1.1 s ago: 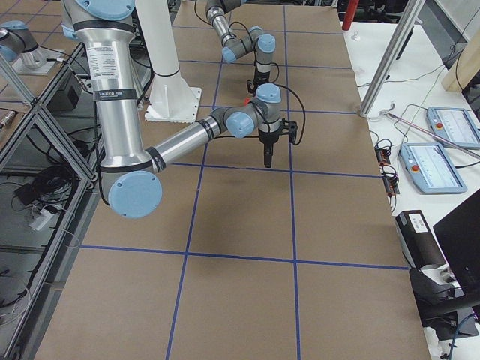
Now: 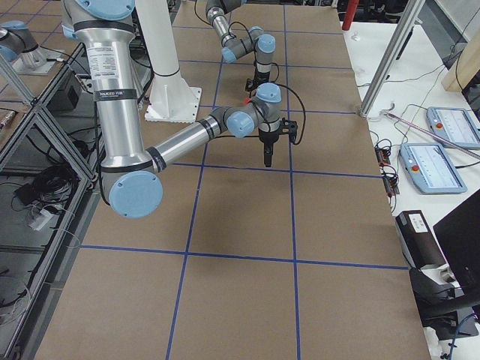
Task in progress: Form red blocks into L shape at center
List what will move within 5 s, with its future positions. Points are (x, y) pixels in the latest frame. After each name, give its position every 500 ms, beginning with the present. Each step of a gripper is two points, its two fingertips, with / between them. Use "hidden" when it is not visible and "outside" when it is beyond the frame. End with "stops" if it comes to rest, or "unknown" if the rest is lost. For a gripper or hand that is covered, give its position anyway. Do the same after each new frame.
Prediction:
robot's left gripper: (250, 96)/(266, 98) (250, 93)/(266, 95) (244, 79)/(260, 82) (250, 49)/(263, 53) (265, 16)/(274, 21) outside/(276, 1) outside outside stops
robot's right gripper: (269, 150)/(268, 166) (270, 149)/(268, 165) (271, 149)/(270, 165) (276, 148)/(275, 166) (285, 158)/(284, 179) (288, 181)/(290, 205) (292, 190)/(296, 214) (294, 189)/(298, 213) (292, 192)/(296, 216) (289, 197)/(292, 221) (288, 198)/(291, 222)

